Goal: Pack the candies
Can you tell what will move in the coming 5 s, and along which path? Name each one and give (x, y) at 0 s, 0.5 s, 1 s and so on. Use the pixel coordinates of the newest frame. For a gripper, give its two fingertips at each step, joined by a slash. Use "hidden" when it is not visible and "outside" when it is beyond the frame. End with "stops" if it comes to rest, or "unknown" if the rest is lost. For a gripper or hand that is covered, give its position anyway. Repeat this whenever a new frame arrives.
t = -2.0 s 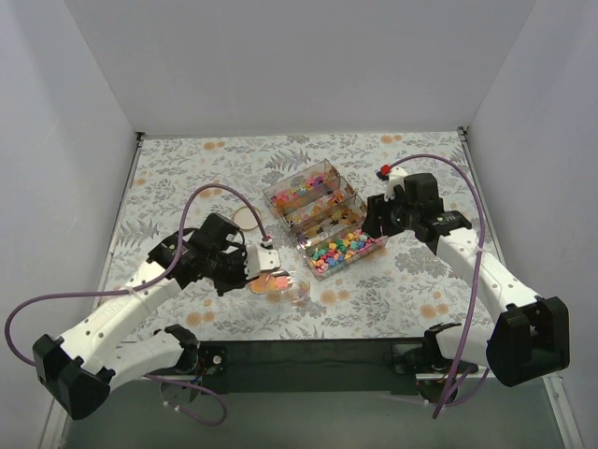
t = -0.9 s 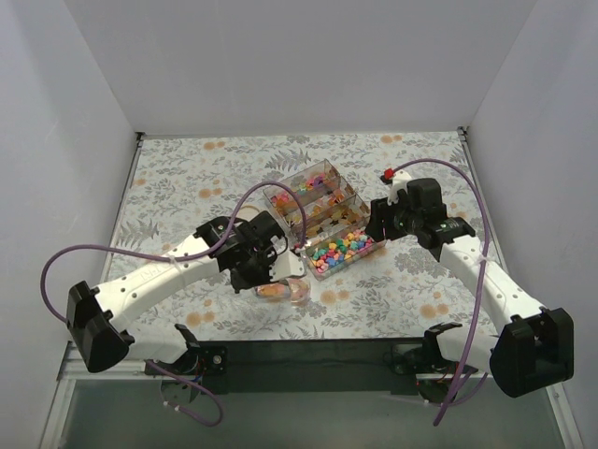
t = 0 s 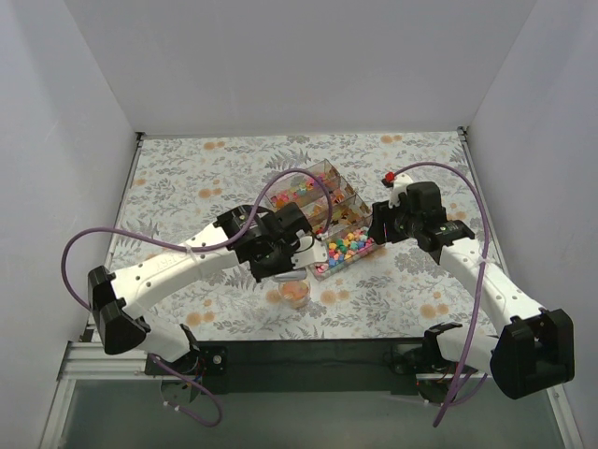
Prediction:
metal scoop: (279, 276) (308, 265) (323, 256) (324, 253) (324, 251) (324, 250) stops
robot's left gripper: (265, 270)/(265, 273) (288, 266)/(289, 269) (298, 260)/(300, 263) (309, 256)/(311, 259) (320, 250)/(322, 253) (319, 251)/(321, 254) (311, 255)/(313, 258) (306, 255)/(308, 258) (312, 256)/(313, 259) (316, 255)/(318, 258) (329, 252)/(330, 255)
robot's right gripper: (369, 232)/(385, 227) (373, 230)/(389, 226) (373, 231)/(388, 228) (355, 227)/(365, 224) (344, 246)/(346, 245) (343, 247)/(346, 247) (372, 226)/(385, 223) (381, 231)/(394, 229) (385, 233)/(385, 233) stops

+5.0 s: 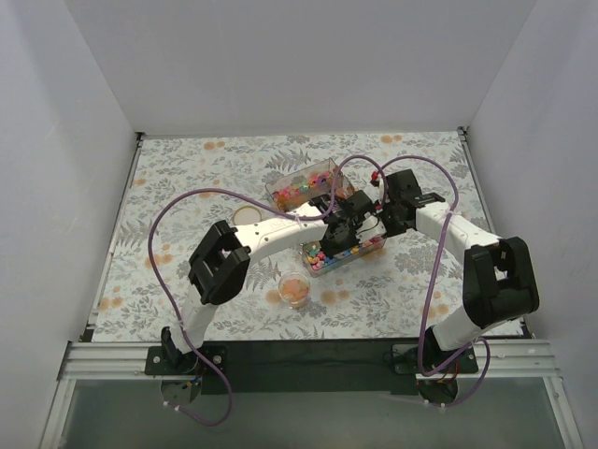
metal scoop: (320, 247) (322, 252) (322, 256) (321, 257) (317, 256) (307, 256) (285, 268) (270, 282) (267, 286) stops
robot's left gripper: (329, 253)/(331, 255) (328, 258)/(330, 261) (326, 257)/(328, 260) (324, 256)/(325, 259) (323, 253)/(325, 256) (309, 251)/(310, 254) (274, 268)/(275, 271) (255, 283)/(256, 287) (249, 287)/(250, 290) stops
robot's right gripper: (382, 234)/(382, 234) (382, 234)/(382, 234) (382, 234)/(382, 234) (382, 234)/(382, 234) (378, 233)/(383, 232) (373, 226)/(393, 222) (375, 225)/(395, 220) (374, 229)/(395, 225) stops

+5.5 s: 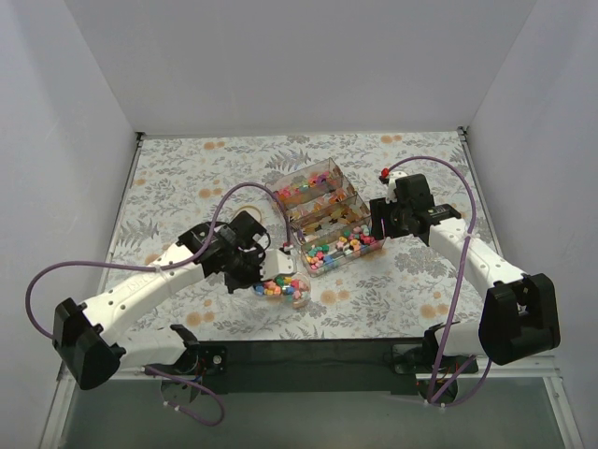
metal scoop: (266, 288) (265, 288) (264, 290) (264, 291) (259, 284) (228, 251) (202, 229) stops
robot's left gripper: (248, 285)/(248, 288) (249, 283)/(249, 286) (251, 284)/(251, 287) (249, 283)/(249, 286) (242, 276)/(242, 279) (229, 244)/(232, 247) (202, 234)/(205, 233) (199, 245)/(210, 242) (186, 218)/(200, 215) (169, 197)/(192, 191) (171, 206)/(206, 200)
robot's right gripper: (373, 232)/(392, 228) (373, 232)/(392, 228) (373, 232)/(392, 228) (373, 234)/(392, 230) (373, 234)/(393, 230) (373, 233)/(393, 229) (374, 232)/(394, 229) (372, 240)/(392, 239) (365, 247)/(383, 253) (359, 247)/(371, 254) (377, 234)/(377, 234)

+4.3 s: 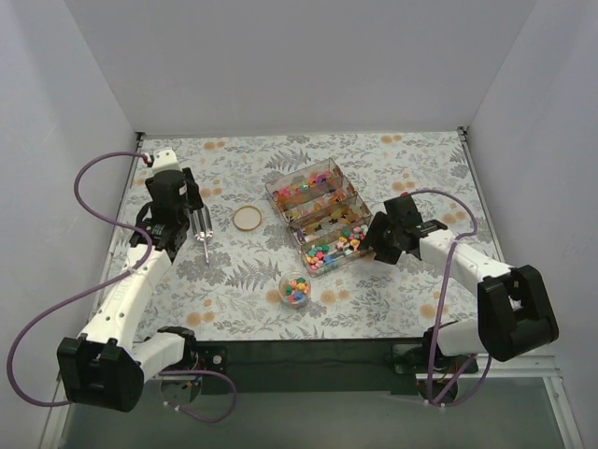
clear four-compartment candy box: (324, 216) (318, 215) (350, 198) (378, 183) stops
round gold jar lid: (247, 218) (247, 218) (236, 227) (227, 234) (227, 234) (228, 234) (229, 234) (231, 234) (243, 226) (268, 210) (285, 198)
robot's left gripper: (172, 196)/(190, 191) (167, 204)/(202, 196) (180, 207)/(216, 204) (191, 217)/(225, 215) (201, 222)/(232, 220) (214, 229)/(236, 227) (233, 232)/(243, 232) (244, 234)/(245, 234) (255, 226)/(256, 226) (274, 203)/(275, 203) (284, 190)/(285, 189)
robot's right gripper: (360, 247)/(375, 256) (368, 242)/(368, 243) (402, 203)/(402, 203) (435, 172)/(436, 172) (432, 163)/(452, 164) (393, 188)/(403, 190) (369, 216)/(379, 217) (369, 222)/(379, 222) (351, 228)/(361, 226) (319, 224)/(328, 219) (304, 208)/(315, 196)

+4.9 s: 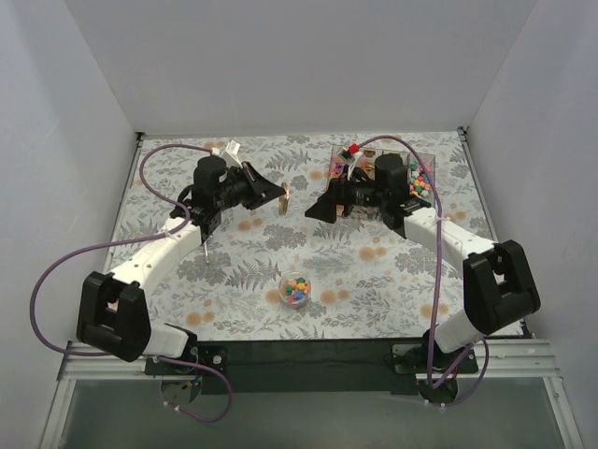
round gold jar lid: (284, 198) (289, 193) (293, 188) (295, 185) (296, 187) (297, 188) (297, 188) (297, 192) (300, 203) (314, 229) (313, 257)
robot's left gripper: (284, 191)/(284, 190) (288, 185)/(288, 185) (291, 178)/(292, 177) (292, 176)/(293, 175) (293, 180)/(293, 179) (294, 180)/(294, 179) (294, 180)/(294, 179) (293, 181)/(293, 180) (283, 190)/(292, 176) (242, 197)/(263, 187) (204, 226)/(235, 219)
robot's right gripper: (305, 211)/(317, 199) (298, 196)/(305, 178) (295, 200)/(298, 178) (292, 198)/(295, 175) (298, 196)/(300, 173) (298, 199)/(299, 176) (295, 200)/(296, 176) (295, 199)/(296, 179) (297, 207)/(299, 188) (308, 227)/(316, 211) (307, 263)/(321, 245)

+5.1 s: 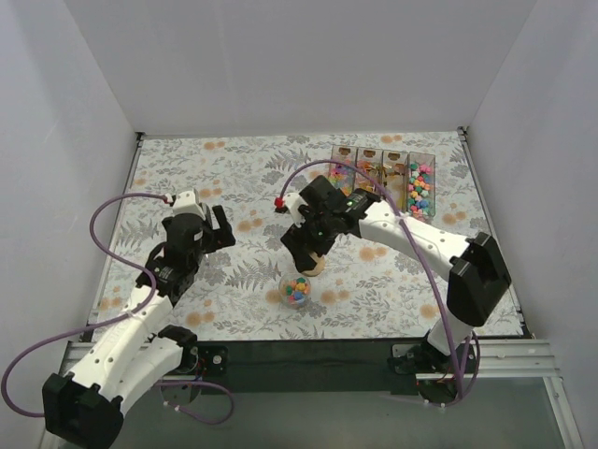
round gold jar lid: (311, 264) (303, 278) (300, 282) (299, 285) stops
robot's left gripper: (197, 232)/(229, 225) (179, 233)/(213, 222) (179, 232)/(213, 221) (179, 231)/(213, 221) (179, 231)/(212, 221) (179, 231)/(213, 221) (181, 230)/(215, 221) (182, 230)/(216, 221) (182, 230)/(216, 221) (182, 229)/(216, 221) (196, 226)/(230, 223)
robot's right gripper: (299, 268)/(313, 248) (291, 286)/(305, 264) (287, 294)/(302, 271) (285, 297)/(300, 274) (285, 298)/(301, 272) (285, 298)/(301, 272) (286, 296)/(302, 269) (284, 295)/(300, 268) (290, 281)/(300, 266) (298, 293)/(305, 282) (293, 285)/(303, 271)

